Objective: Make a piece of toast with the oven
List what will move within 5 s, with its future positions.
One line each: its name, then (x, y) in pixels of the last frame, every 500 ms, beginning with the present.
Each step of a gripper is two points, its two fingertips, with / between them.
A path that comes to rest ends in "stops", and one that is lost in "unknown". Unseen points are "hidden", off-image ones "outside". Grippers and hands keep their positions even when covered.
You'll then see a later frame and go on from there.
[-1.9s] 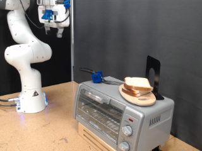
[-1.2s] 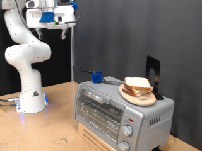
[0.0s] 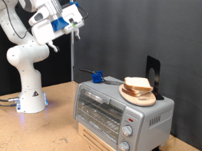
glass oven door: (99, 113) (99, 113) (99, 113) (99, 113) (99, 113) (99, 113) (97, 114) (94, 116) (92, 119) stops
gripper: (59, 50)/(76, 41) (62, 59)/(80, 50) (62, 65)/(78, 56) (68, 80)/(84, 72) (73, 90)/(88, 82) (72, 97)/(88, 89) (65, 102)/(81, 95) (56, 109)/(74, 103) (49, 112)/(67, 106) stops

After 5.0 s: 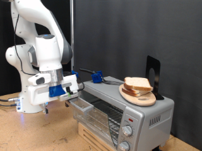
glass oven door: (91, 119) (94, 115) (98, 114) (99, 113) (99, 113) (98, 114) (96, 115) (98, 114) stops
gripper: (48, 113)/(66, 107) (57, 106)/(74, 99) (61, 102)/(78, 94) (69, 94)/(84, 86) (67, 92)/(83, 86) (62, 99)/(79, 93) (58, 101)/(76, 95) (51, 100)/(69, 93) (60, 94)/(77, 87) (71, 92)/(87, 85) (65, 97)/(82, 91)

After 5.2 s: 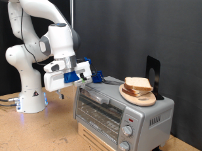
glass oven door: (98, 113) (98, 114) (98, 114) (99, 113) (99, 113) (99, 113) (96, 115) (90, 120) (85, 127) (82, 132) (81, 136)
gripper: (64, 98)/(81, 92) (61, 99)/(79, 92) (58, 94)/(76, 87) (51, 93)/(70, 86) (67, 92)/(85, 86) (68, 96)/(86, 90) (62, 98)/(80, 93) (50, 106)/(70, 101) (39, 115)/(59, 111) (33, 123)/(54, 120) (30, 132)/(51, 129)

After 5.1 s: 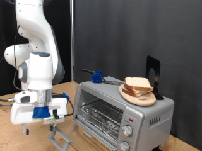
glass oven door: (81, 137) (78, 142) stops
gripper: (29, 133)/(51, 130) (33, 141)/(55, 138) (40, 140)/(60, 134) (42, 130)/(61, 121) (45, 116)/(62, 104) (44, 97)/(60, 83) (61, 84)/(72, 68) (75, 64)/(83, 52) (76, 62)/(82, 52) (78, 54)/(84, 45) (83, 46)/(88, 40)

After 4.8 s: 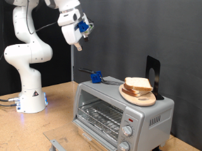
spatula with blue grip block: (99, 77) (99, 77) (99, 77) (99, 77) (99, 77) (99, 77) (99, 77) (99, 77) (99, 77) (100, 76) (101, 72)
gripper: (81, 49)/(86, 42) (84, 43)/(89, 37) (86, 53)/(92, 47) (90, 65)/(95, 59) (92, 72)/(97, 66) (93, 76)/(97, 70) (94, 78)/(97, 72) (94, 79)/(98, 73) (95, 80)/(98, 74) (96, 79)/(98, 75) (98, 74)/(100, 70)

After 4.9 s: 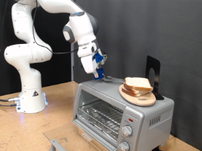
spatula with blue grip block: (101, 74) (99, 65) (94, 65) (89, 65) (86, 68) (86, 69) (88, 68) (91, 68) (95, 69) (98, 71) (101, 73)
gripper: (97, 76)/(100, 72) (95, 67)/(98, 63) (89, 67)/(93, 62) (82, 67)/(87, 62) (79, 70)/(85, 65) (79, 72)/(85, 67) (80, 68)/(86, 63) (84, 69)/(90, 64) (89, 71)/(95, 66) (91, 72)/(97, 68) (94, 74)/(100, 70)

